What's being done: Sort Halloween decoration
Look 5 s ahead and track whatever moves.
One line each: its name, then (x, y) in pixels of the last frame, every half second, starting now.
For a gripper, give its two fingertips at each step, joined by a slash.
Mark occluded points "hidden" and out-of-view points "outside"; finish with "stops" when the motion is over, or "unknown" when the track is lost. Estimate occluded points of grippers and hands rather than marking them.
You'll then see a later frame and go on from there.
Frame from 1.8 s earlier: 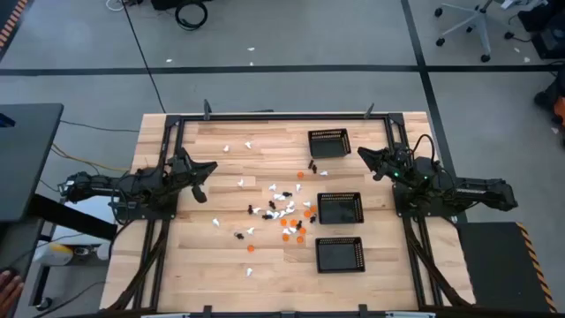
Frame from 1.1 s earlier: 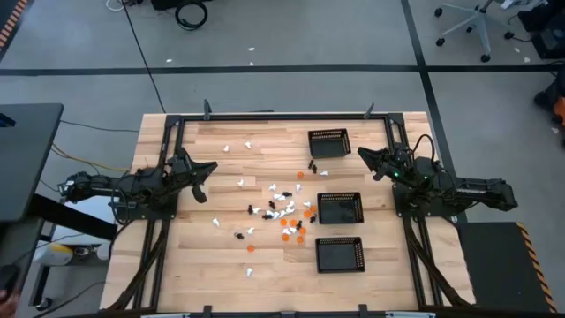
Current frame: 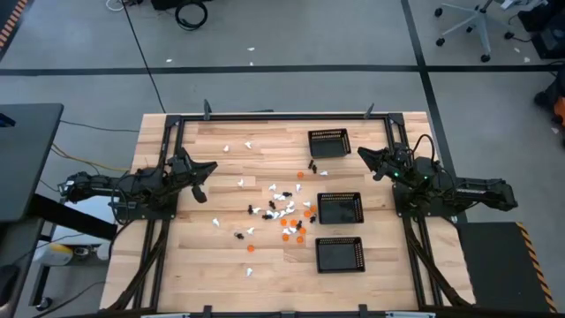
robot's left gripper: (217, 164)/(218, 166) (215, 161)/(216, 163) (209, 154)/(209, 156) (204, 151)/(204, 152) (191, 140)/(190, 141) (200, 141)/(200, 141) (221, 152)/(221, 153) (227, 160)/(232, 165) (228, 155)/(233, 160) (228, 148)/(234, 152) (228, 148)/(234, 152)
robot's right gripper: (358, 149)/(359, 147) (358, 149)/(359, 147) (358, 149)/(359, 147) (368, 137)/(369, 136) (371, 135)/(370, 135) (353, 127)/(353, 127) (302, 132)/(305, 130) (288, 153)/(292, 149) (288, 185)/(291, 172) (295, 194)/(296, 179) (298, 194)/(297, 182)

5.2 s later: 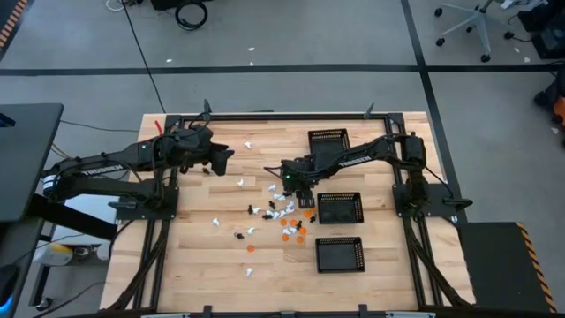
robot's right gripper: (298, 192)/(298, 183) (299, 190)/(298, 183) (300, 180)/(301, 174) (304, 180)/(308, 171) (321, 182)/(322, 173) (325, 184)/(327, 174) (320, 181)/(322, 171) (323, 179)/(325, 169) (325, 180)/(327, 172) stops

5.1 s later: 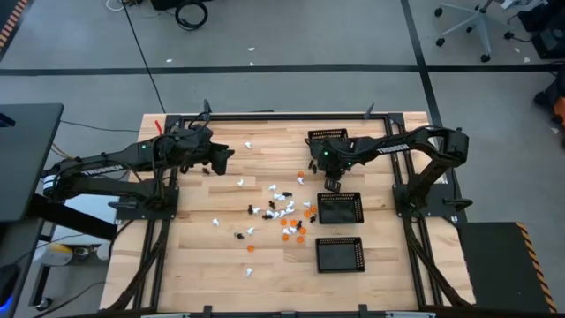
robot's right gripper: (326, 176)/(326, 173) (327, 179)/(327, 176) (319, 151)/(320, 149) (321, 146)/(322, 144) (322, 146)/(325, 141) (303, 157)/(305, 149) (296, 179)/(297, 169) (298, 185)/(301, 173) (300, 189)/(303, 179) (299, 187)/(301, 180) (300, 186)/(300, 183)

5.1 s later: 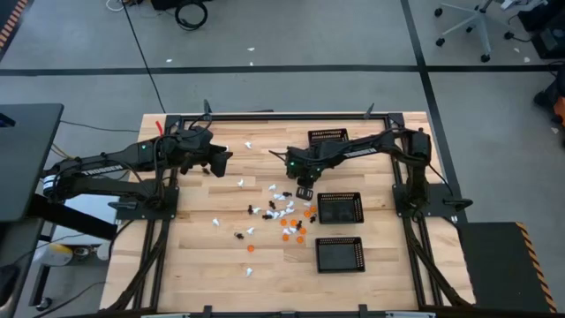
robot's right gripper: (300, 185)/(300, 182) (301, 166)/(302, 163) (322, 142)/(324, 140) (326, 147)/(329, 144) (322, 150)/(325, 143) (303, 173)/(304, 165) (296, 180)/(297, 171) (297, 177)/(297, 168) (300, 180)/(301, 171) stops

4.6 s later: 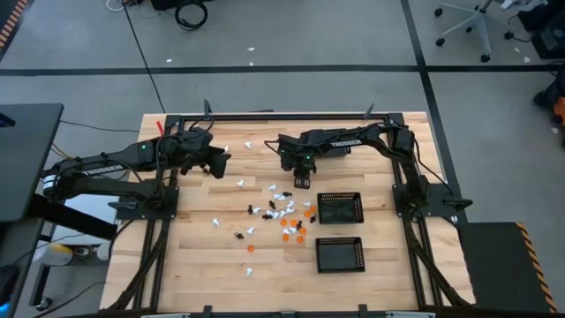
robot's left gripper: (225, 151)/(231, 155) (225, 151)/(231, 156) (224, 151)/(230, 156) (224, 151)/(230, 156) (224, 151)/(230, 156) (224, 151)/(230, 156) (224, 151)/(230, 156) (218, 162)/(224, 167) stops
robot's right gripper: (297, 178)/(298, 174) (297, 177)/(298, 174) (312, 190)/(313, 186) (331, 207)/(331, 203) (334, 213)/(335, 207) (320, 204)/(323, 197) (287, 197)/(289, 189) (283, 196)/(284, 188) (285, 198)/(286, 192) (289, 193)/(289, 191) (304, 200)/(304, 198)

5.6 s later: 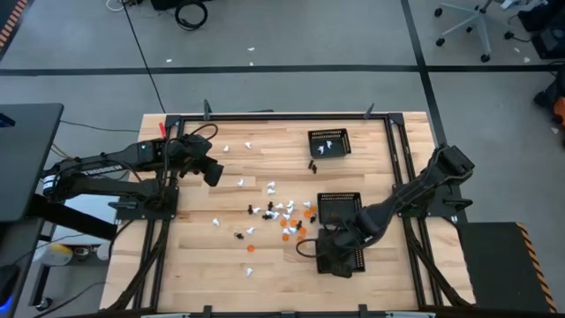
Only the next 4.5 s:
robot's left gripper: (217, 162)/(223, 167) (218, 161)/(224, 167) (226, 167)/(230, 174) (234, 186)/(235, 194) (236, 196)/(240, 203) (251, 201)/(256, 207) (226, 209)/(230, 217) (218, 213)/(218, 223) (220, 215)/(219, 225) (216, 214)/(214, 226)
robot's right gripper: (330, 257)/(331, 254) (336, 259)/(337, 252) (327, 258)/(328, 250) (313, 239)/(315, 231) (313, 206)/(315, 199) (308, 182)/(308, 174) (298, 165)/(300, 158) (296, 170)/(297, 163) (295, 173)/(296, 166) (294, 176)/(295, 169)

